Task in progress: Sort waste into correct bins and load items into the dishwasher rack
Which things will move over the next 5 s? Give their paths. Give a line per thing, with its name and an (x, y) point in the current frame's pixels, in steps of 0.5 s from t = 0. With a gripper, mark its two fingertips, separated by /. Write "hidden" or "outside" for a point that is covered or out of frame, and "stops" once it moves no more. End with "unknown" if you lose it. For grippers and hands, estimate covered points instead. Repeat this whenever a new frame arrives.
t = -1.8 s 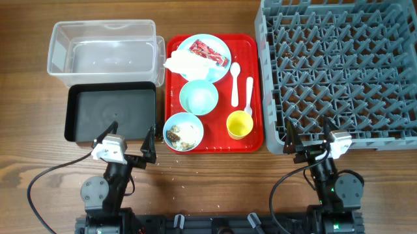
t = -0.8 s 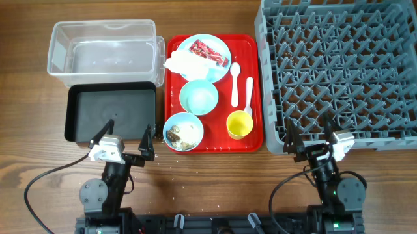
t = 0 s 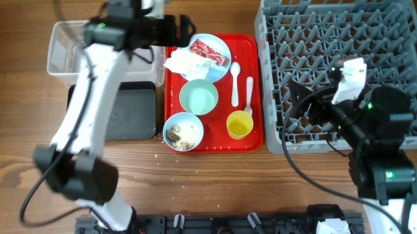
crumpled white napkin: (188, 64) (191, 64) (194, 64) (193, 66) (190, 69) (165, 50) (133, 56) (128, 60) (128, 60) (128, 60) hidden
red wrapper: (208, 53) (210, 54) (212, 54) (214, 58) (215, 62) (216, 63) (216, 63) hidden hidden hidden hidden
light blue plate: (204, 58) (210, 56) (216, 54) (214, 56) (210, 59) stops
robot's left gripper: (168, 30)/(199, 33) (178, 64)/(205, 56) (194, 67)/(195, 66) (180, 42)/(180, 42) (182, 65)/(187, 63) (172, 32)/(172, 32) (124, 45)/(153, 34) (207, 61)/(233, 64) (216, 66)/(216, 66) (122, 55)/(141, 47) (159, 79)/(188, 75)
robot's right gripper: (291, 84)/(328, 76) (282, 96)/(314, 92) (282, 97)/(314, 94) stops

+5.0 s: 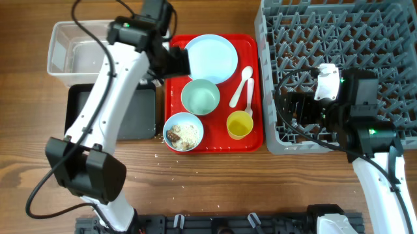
light blue bowl: (183, 132) (182, 131) (167, 123) (122, 97) (117, 87) (146, 102) (174, 122) (186, 135) stops
rice and food scraps: (182, 136) (182, 136) (166, 129) (118, 114) stops
yellow cup: (240, 125) (240, 125) (239, 127) (239, 127) (239, 127) (239, 127) (239, 127) (238, 118) (231, 70) (235, 68) (252, 68)
robot's left gripper: (159, 79)/(188, 75) (196, 137)/(205, 137) (185, 112)/(185, 112) (113, 83)/(113, 83) (104, 74)/(104, 74) (123, 79)/(123, 79) (202, 134)/(205, 134) (223, 116)/(239, 121) (223, 77)/(223, 77) (231, 80)/(231, 80) (231, 84)/(232, 76)
robot's right gripper: (280, 97)/(311, 95) (280, 98)/(311, 97) (279, 98)/(311, 97) (280, 98)/(311, 97) (279, 98)/(311, 97) (279, 98)/(311, 98) (279, 100)/(311, 100) (279, 99)/(311, 99) (257, 88)/(275, 78) (238, 75)/(245, 62) (259, 73)/(267, 66)

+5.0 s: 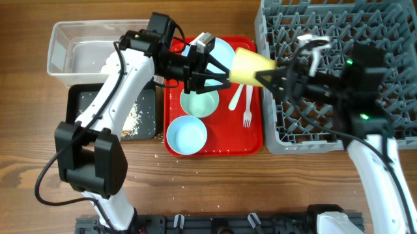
green bowl: (199, 99) (199, 99) (199, 99) (199, 99) (259, 45) (287, 17) (283, 19) (274, 27) stops
light blue bowl: (186, 135) (186, 135) (186, 135) (186, 135) (186, 135) (186, 135) (186, 135) (186, 134) (184, 133) (310, 53) (297, 68)
yellow cup: (252, 68) (313, 114) (295, 117) stops
robot's left gripper: (231, 84)/(232, 76) (192, 89)/(208, 89) (175, 80)/(194, 79) (99, 72)/(129, 55) stops
robot's right gripper: (259, 73)/(267, 66) (315, 110)/(334, 120) (292, 90)/(321, 99) (214, 93)/(228, 95) (283, 52)/(284, 52) (322, 6)/(323, 6) (273, 23)/(287, 19) (217, 78)/(232, 76) (205, 131)/(205, 131) (326, 58)/(326, 58) (311, 58)/(311, 58)

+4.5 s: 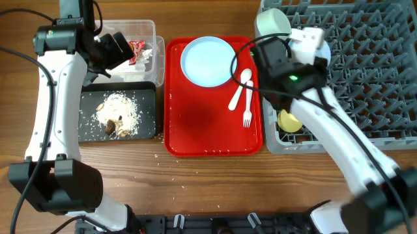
light blue plate: (208, 62) (208, 62) (208, 62) (208, 62) (195, 72) (269, 45) (344, 18) (348, 19) (335, 27) (322, 34) (320, 36)
light blue bowl: (310, 53) (297, 68) (286, 81) (284, 85) stops
white plastic fork: (248, 104) (248, 104) (248, 104) (248, 104) (248, 104) (248, 104) (248, 104) (248, 104) (248, 105) (248, 105) (261, 94)
robot's right gripper: (326, 58)/(326, 58) (311, 58)/(311, 58) (273, 74)/(293, 61) (214, 67)/(229, 70) (221, 83)/(222, 83) (247, 51)/(248, 51) (386, 23)/(386, 23) (333, 26)/(352, 25) (249, 48)/(273, 45) (235, 111)/(251, 112) (238, 115)/(250, 116)

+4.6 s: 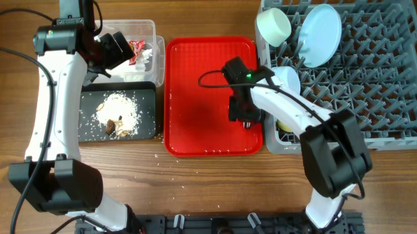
white plastic spoon: hidden hidden hidden (239, 88) (239, 88) (239, 88) (238, 92) (237, 96) (317, 93) (334, 107) (333, 110)
white plastic fork: (248, 105) (265, 91) (281, 77) (295, 65) hidden hidden hidden (319, 115) stops
robot's right gripper: (238, 118)/(253, 119) (238, 114)/(250, 114) (245, 117)/(252, 117) (321, 88)/(330, 91) (303, 77)/(324, 82) (223, 62)/(241, 67) (242, 72)/(249, 73) (234, 78)/(242, 79) (316, 63)/(327, 65) (337, 77)/(359, 84) (356, 74)/(402, 86)

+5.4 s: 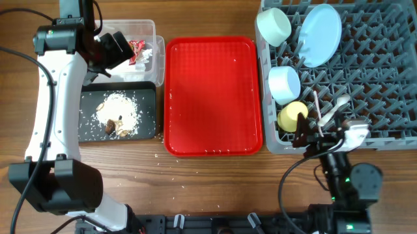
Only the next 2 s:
robot's left gripper: (98, 72)/(129, 54) (98, 72)/(129, 54) (112, 46)/(150, 47) (115, 123)/(147, 125) (113, 123)/(146, 126)
robot's right gripper: (301, 114)/(336, 112) (294, 121)/(327, 117) stops

